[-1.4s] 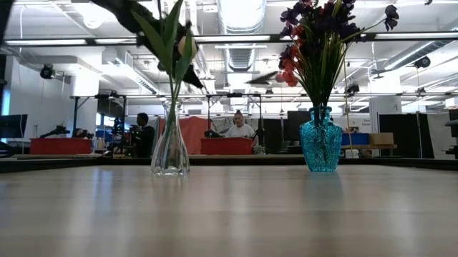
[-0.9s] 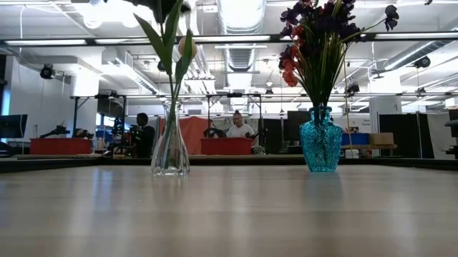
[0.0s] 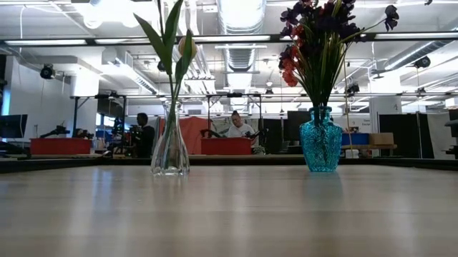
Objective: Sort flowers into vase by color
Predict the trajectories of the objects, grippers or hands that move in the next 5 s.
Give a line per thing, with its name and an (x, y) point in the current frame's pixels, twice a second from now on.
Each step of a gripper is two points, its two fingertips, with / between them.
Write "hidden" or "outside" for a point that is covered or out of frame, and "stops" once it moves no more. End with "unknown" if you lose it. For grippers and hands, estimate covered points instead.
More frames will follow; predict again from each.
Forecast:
orange tulip with green leaves: hidden hidden hidden hidden hidden (179, 41) (180, 50) (182, 60) (183, 67) (185, 71) (185, 71)
robot's left gripper: outside outside outside outside outside (158, 7)/outside (158, 7)/outside (160, 9)/outside (161, 11)/outside (161, 11)/outside outside
robot's right gripper: outside outside outside outside outside outside outside (183, 19)/(183, 19) (183, 24)/(189, 31) (196, 6)/(207, 22) outside

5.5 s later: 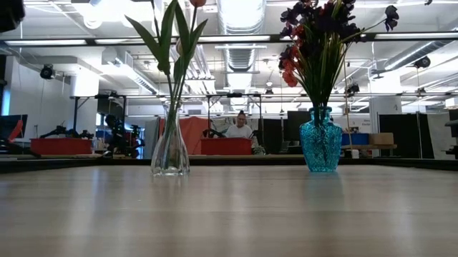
robot's left gripper: outside outside outside (92, 23)/(92, 23) (111, 50)/(111, 50) (108, 56)/(108, 56) (108, 69)/(108, 69) (115, 79)/(115, 79) (115, 84)/(115, 84) stops
robot's right gripper: outside outside outside outside outside outside outside/(372, 21) (382, 18)/(361, 40) (383, 18)/(361, 41) (369, 52)/(355, 68) (364, 67)/(350, 82)

